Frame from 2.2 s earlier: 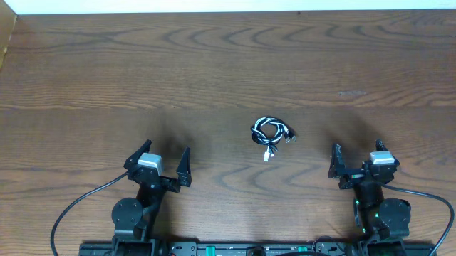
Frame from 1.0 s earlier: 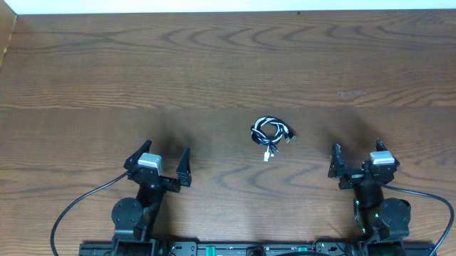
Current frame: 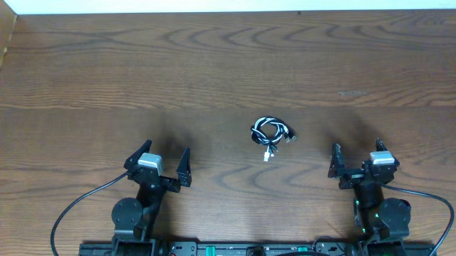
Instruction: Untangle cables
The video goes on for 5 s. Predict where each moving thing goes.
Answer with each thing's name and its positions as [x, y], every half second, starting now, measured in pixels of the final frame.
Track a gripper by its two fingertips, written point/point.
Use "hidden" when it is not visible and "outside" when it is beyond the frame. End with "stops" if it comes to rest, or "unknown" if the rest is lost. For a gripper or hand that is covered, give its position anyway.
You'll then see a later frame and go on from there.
white cable: [270, 134] [270, 134] [270, 134] [270, 134] [270, 134] [270, 134] [270, 134] [269, 138] [267, 142] [266, 147] [268, 151]
black cable: [271, 132] [271, 132] [271, 132] [271, 132] [271, 132] [271, 132] [271, 132] [270, 136] [269, 141] [268, 146] [270, 150]
robot's left gripper: [151, 142]/[187, 149] [156, 148]/[187, 150] [160, 145]/[191, 142] [162, 162]/[195, 155] [176, 130]/[204, 125] [212, 121]/[238, 118] [226, 122]/[251, 118] [241, 134]/[260, 130] [250, 139]/[259, 137] [253, 142]/[254, 142] [257, 145]/[258, 145]
robot's right gripper: [335, 145]/[374, 142] [334, 145]/[371, 144] [331, 146]/[366, 149] [322, 139]/[357, 140] [316, 138]/[350, 138] [316, 138]/[350, 138] [316, 138]/[350, 138] [316, 138]/[350, 138] [315, 138]/[349, 138] [306, 139]/[338, 139] [286, 141]/[304, 145]

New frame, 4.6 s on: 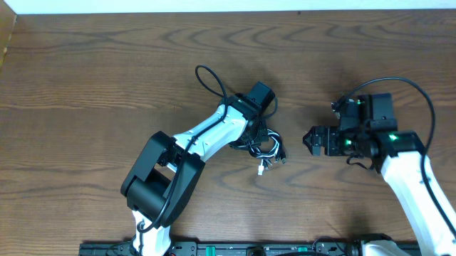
robot's left gripper: [253, 142]/[254, 142] [258, 146]/[260, 146] [260, 147]/[262, 147] [256, 149]/[261, 149] [251, 149]/[260, 148] [255, 149]/[263, 148] [257, 149]/[265, 148] [260, 147]/[267, 145] [258, 150]/[263, 149] [258, 148]/[259, 148] [231, 117]/[237, 114]
robot's right gripper: [304, 140]/[334, 141] [282, 143]/[298, 146] [281, 151]/[282, 151] [280, 152]/[280, 152] [280, 152]/[280, 152] [280, 152]/[280, 152] [280, 152]/[280, 152] [280, 152]/[280, 152] [280, 152]/[280, 152] [282, 154]/[282, 154] [283, 155]/[283, 155]

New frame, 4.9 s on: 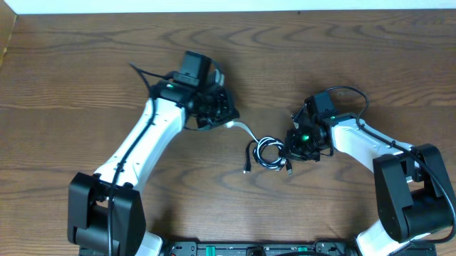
white cable: [263, 147] [263, 152] [264, 157] [262, 153] [261, 148] [258, 144] [256, 141] [253, 136] [253, 146] [255, 152] [259, 156]
black cable: [268, 154] [267, 155] [266, 155] [266, 151] [264, 147] [261, 143] [258, 139] [253, 136] [252, 145] [254, 151] [258, 154]
robot's left gripper: [235, 116]/[238, 114] [237, 135]/[246, 133] [245, 145]/[253, 145] [245, 144]/[254, 143] [248, 144]/[256, 143] [250, 150]/[259, 151] [249, 147]/[250, 147] [235, 133]/[236, 133] [233, 141]/[235, 141] [242, 145]/[243, 146] [249, 149]/[250, 149]
robot's right gripper: [283, 155]/[283, 155] [283, 155]/[283, 155] [278, 154]/[278, 154] [273, 144]/[273, 144] [273, 144]/[273, 144] [273, 145]/[273, 145] [278, 151]/[279, 151] [299, 149]/[305, 149] [285, 148]/[293, 143] [276, 150]/[282, 143] [272, 150]/[276, 145]

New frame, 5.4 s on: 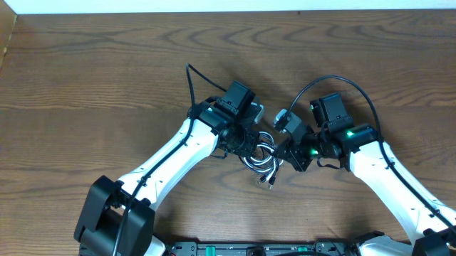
white cable: [261, 156] [261, 157] [261, 157] [262, 157] [266, 154] [271, 151] [273, 151] [266, 156] [266, 151] [263, 146] [257, 151]
black cable: [260, 155] [261, 156] [262, 156] [263, 156] [266, 154] [269, 152] [269, 154] [263, 165] [261, 163] [254, 163] [247, 169]
robot's left gripper: [250, 147]/[251, 148] [250, 147]/[251, 147] [249, 148]/[250, 148] [250, 147]/[251, 148] [259, 149]/[260, 149] [255, 146]/[256, 147] [253, 148]/[255, 149] [255, 147]/[256, 147] [260, 141]/[261, 141] [246, 137]/[247, 138] [255, 145]/[256, 146]
robot's right gripper: [275, 155]/[276, 153] [291, 150]/[291, 150] [293, 146]/[296, 144] [270, 159]/[274, 155] [280, 158]/[281, 157] [305, 150]/[305, 150] [330, 154]/[333, 154] [285, 155]/[293, 151] [276, 146]/[284, 141] [309, 146]/[309, 146] [274, 135]/[279, 133]

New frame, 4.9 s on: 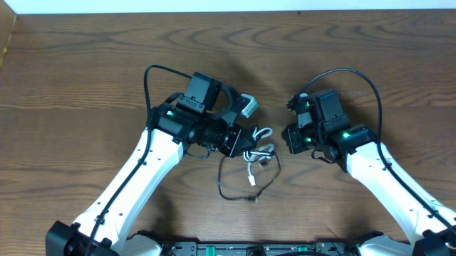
white cable: [258, 149] [252, 156] [251, 161] [254, 163] [256, 165] [258, 155] [252, 125] [253, 128] [257, 122] [244, 137] [266, 137]
black cable: [249, 168] [237, 174] [236, 177] [241, 179] [247, 180] [252, 170] [247, 137] [253, 140] [249, 135] [238, 141] [259, 141]
robot's left gripper: [254, 145]/[255, 145] [261, 148]/[262, 149] [237, 133]/[252, 140] [225, 141]/[242, 144] [242, 158]/[257, 163] [261, 142]/[262, 142] [255, 126]/[256, 126] [268, 119]/[269, 120] [248, 121]/[248, 121] [249, 130]/[250, 130] [266, 129]/[266, 130]
robot's right gripper: [283, 135]/[288, 133] [256, 137]/[259, 133] [293, 146]/[301, 144] [308, 144]/[322, 144] [309, 144]/[322, 144] [293, 140]/[311, 140] [257, 129]/[270, 126] [259, 133]/[268, 131] [316, 149]/[316, 149] [279, 126]/[288, 126] [256, 123]/[263, 118]

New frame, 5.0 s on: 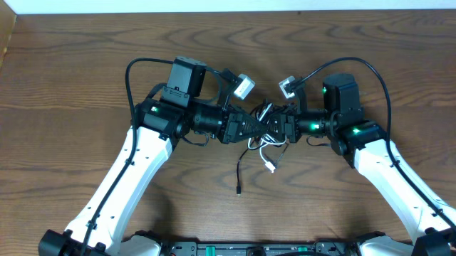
white cable: [266, 137] [275, 140] [270, 137] [259, 132] [248, 126] [246, 135] [246, 146] [244, 150] [244, 154] [219, 149] [232, 151]
black cable: [259, 141] [279, 143] [291, 141] [284, 137] [273, 134] [267, 132] [264, 135] [261, 139] [257, 142] [213, 142] [224, 146]
robot's left gripper: [266, 129]/[266, 130] [266, 132]/[267, 133] [239, 132]/[240, 132] [197, 112]/[199, 112] [175, 107]/[186, 103] [225, 122]/[243, 125] [244, 126]/[261, 134] [253, 134]/[267, 140] [251, 135]/[251, 135] [222, 121]/[223, 121] [245, 132]/[246, 133]
robot's right gripper: [256, 123]/[263, 118] [287, 131]/[287, 131] [323, 143]/[323, 143] [320, 141]/[320, 141] [314, 138]/[314, 138] [276, 135]/[276, 135] [269, 136]/[269, 136] [266, 138]/[266, 138] [276, 143]/[276, 143] [332, 146]/[341, 148] [290, 131]/[306, 131]

